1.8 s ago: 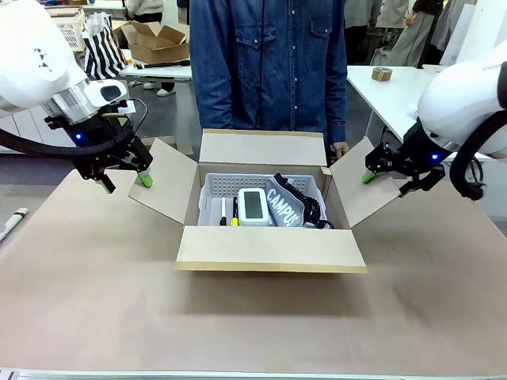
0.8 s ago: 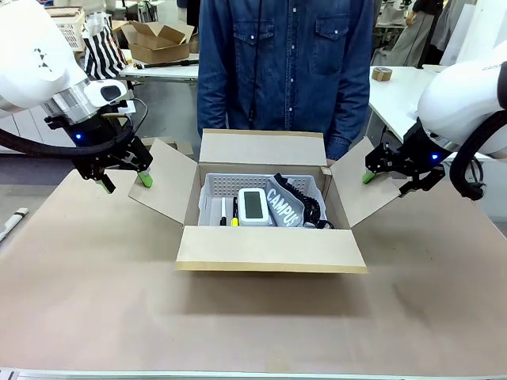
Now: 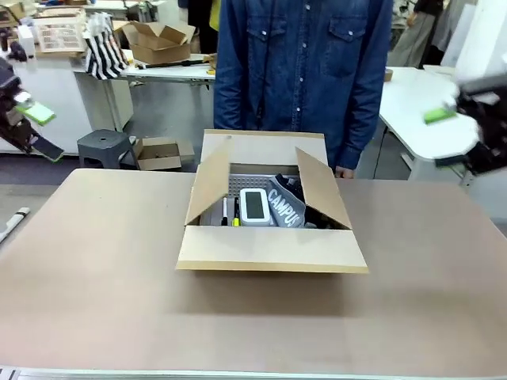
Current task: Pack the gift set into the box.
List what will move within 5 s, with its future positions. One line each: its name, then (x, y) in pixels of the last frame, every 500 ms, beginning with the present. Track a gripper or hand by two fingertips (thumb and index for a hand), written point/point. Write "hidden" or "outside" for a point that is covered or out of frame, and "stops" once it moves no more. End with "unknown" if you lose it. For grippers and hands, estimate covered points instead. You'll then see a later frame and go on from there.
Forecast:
brown cardboard box: (267, 212) (267, 212) (267, 212) (267, 212) (267, 212) (267, 212) (267, 212) (266, 214) (263, 222) (263, 225) (264, 227)
hand on the left: outside outside (187, 144)/(187, 155) (208, 155)/(212, 178) (187, 161)/(202, 184) (170, 185)/(178, 210) (197, 193)/(198, 218) (218, 199)/(211, 223) (218, 196)/(194, 223) (226, 184)/(199, 204) (237, 170)/(209, 180)
hand on the right: (337, 176)/(343, 182) (336, 172)/(341, 178) (334, 158)/(339, 162) (309, 167)/(313, 178) (313, 157)/(317, 181) (285, 164)/(296, 177) (282, 164)/(290, 176) (280, 167)/(286, 178) (282, 179)/(293, 191) (291, 191)/(306, 207) (303, 203)/(322, 224)
robot's left gripper: (48, 124)/(59, 156) (32, 133)/(53, 166) (30, 127)/(51, 160) stops
robot's right gripper: (432, 162)/(422, 118) (445, 171)/(435, 127) stops

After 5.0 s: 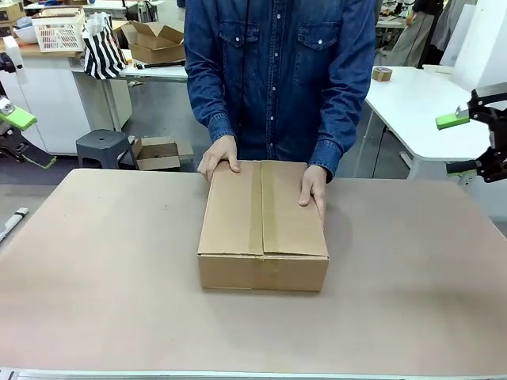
hand on the right: (303, 203)/(322, 224) (301, 192)/(319, 210) (299, 181)/(315, 197) (297, 172)/(313, 186) stops
robot's left gripper: (30, 127)/(51, 161) (30, 127)/(51, 161) (30, 127)/(51, 161) (30, 127)/(51, 161) (30, 127)/(51, 161) (112, 116)/(122, 123) (160, 73)/(150, 60) (164, 91)/(158, 74) (211, 182)/(216, 144) (239, 198)/(237, 163) (245, 246)/(251, 212)
robot's right gripper: (446, 171)/(436, 127) (446, 171)/(436, 127) (446, 172)/(436, 127) (446, 172)/(436, 127) (446, 172)/(436, 127) (378, 127)/(369, 100) (341, 82)/(324, 85) (329, 97)/(317, 101) (298, 162)/(300, 187) (283, 177)/(285, 203) (282, 192)/(281, 217)

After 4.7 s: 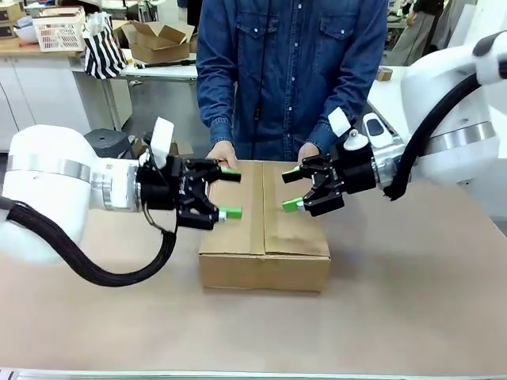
roll of brown packing tape: (382, 74) (382, 74) (382, 74) (382, 74) (382, 74) (382, 74) (382, 74) (382, 74) (382, 74) (390, 91) (333, 96)
hand on the left: (236, 171)/(209, 184) (236, 171)/(209, 185) (236, 170)/(209, 185) (236, 170)/(209, 185) (236, 170)/(209, 184) (232, 163)/(211, 178) (255, 160)/(241, 174) (311, 167)/(305, 177) (333, 149)/(326, 159) (362, 111)/(358, 120) (332, 88)/(329, 95)
hand on the right: (298, 173)/(315, 188) (298, 173)/(315, 187) (298, 173)/(315, 186) (298, 173)/(315, 186) (298, 173)/(315, 186) (302, 166)/(314, 181) (322, 149)/(328, 162) (365, 108)/(371, 113) (375, 78)/(385, 76) (384, 82)/(396, 85) (330, 82)/(338, 93)
robot's left gripper: (242, 212)/(241, 176) (242, 246)/(247, 214) (238, 243)/(242, 213) (239, 228)/(239, 200) stops
robot's right gripper: (283, 182)/(284, 207) (285, 195)/(285, 219) (284, 209)/(283, 231) (283, 208)/(284, 229) stops

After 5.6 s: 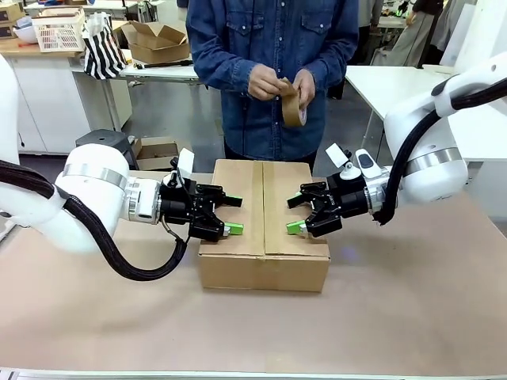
roll of brown packing tape: (294, 108) (288, 108) (283, 120) (278, 131) (273, 142) (271, 144) (270, 146) (270, 150) (269, 149) stops
hand on the left: (288, 85)/(281, 92) (258, 55)/(256, 62) (263, 129)/(258, 136) (268, 203)/(260, 211) (273, 278)/(262, 285) (281, 271)/(266, 284) (288, 265)/(269, 282) (288, 262)/(267, 294) (271, 183)/(258, 205) (267, 170)/(256, 183) (268, 179)/(257, 185)
hand on the right: (294, 88)/(302, 107) (288, 86)/(295, 104) (283, 102)/(290, 118) (279, 118)/(285, 133) (274, 135)/(280, 147) (271, 132)/(279, 146) (268, 130)/(279, 145) (268, 133)/(279, 148) (267, 138)/(280, 148) (266, 142)/(278, 152) (264, 146)/(276, 156)

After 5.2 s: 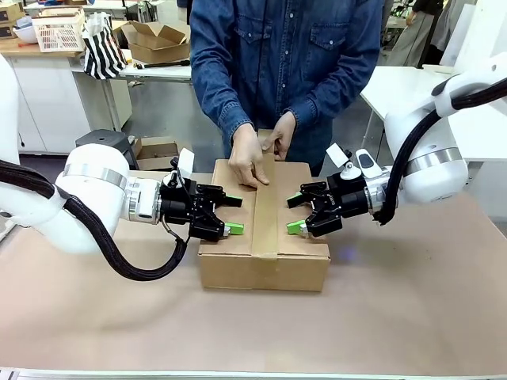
roll of brown packing tape: (267, 146) (265, 147) (265, 152) (264, 151) (264, 153) (270, 150) (271, 149) (273, 148) (274, 146) (286, 148) (316, 170)
hand on the left: (268, 183)/(257, 186) (266, 180)/(254, 184) (264, 167)/(251, 169) (277, 150)/(275, 158) (279, 151)/(276, 161) (275, 143)/(276, 158) (281, 145)/(280, 159) (287, 146)/(283, 161) (292, 148)/(286, 163) (283, 148)/(275, 158) (258, 159)/(254, 166)
hand on the right: (264, 147)/(276, 158) (263, 149)/(273, 159) (265, 156)/(274, 160) (269, 154)/(276, 159) (270, 156)/(277, 160) (281, 159)/(287, 160) (282, 156)/(287, 159) (283, 154)/(288, 158) (284, 151)/(288, 158) (290, 151)/(288, 156) (324, 174)/(330, 176)

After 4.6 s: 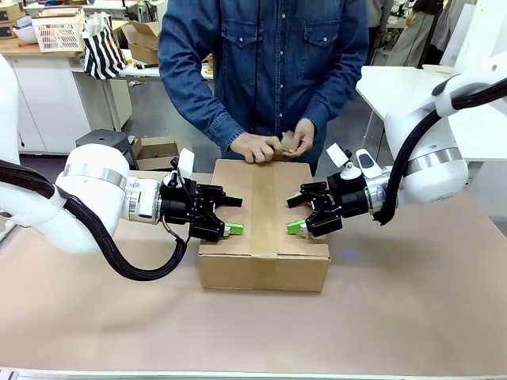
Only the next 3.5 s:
roll of brown packing tape: (288, 148) (314, 171) (313, 174) (320, 175) hidden hidden hidden hidden
hand on the left: (281, 148)/(273, 157) (258, 159)/(254, 166) outside outside outside outside outside outside
hand on the right: (291, 150)/(288, 155) (320, 173)/(326, 176) (315, 172)/(321, 178) (325, 174)/(331, 178) (322, 175)/(328, 180) stops
robot's left gripper: (243, 229)/(243, 202) (243, 229)/(243, 202) (243, 229)/(243, 202) (243, 229)/(243, 202) (243, 228)/(243, 201) (215, 194)/(218, 186) (129, 153)/(144, 179) (136, 153)/(150, 178)
robot's right gripper: (284, 207)/(288, 229) (284, 207)/(288, 229) (284, 207)/(288, 229) (284, 207)/(288, 229) (283, 207)/(288, 229) (308, 209)/(320, 211) (417, 201)/(441, 180) (412, 203)/(435, 183)

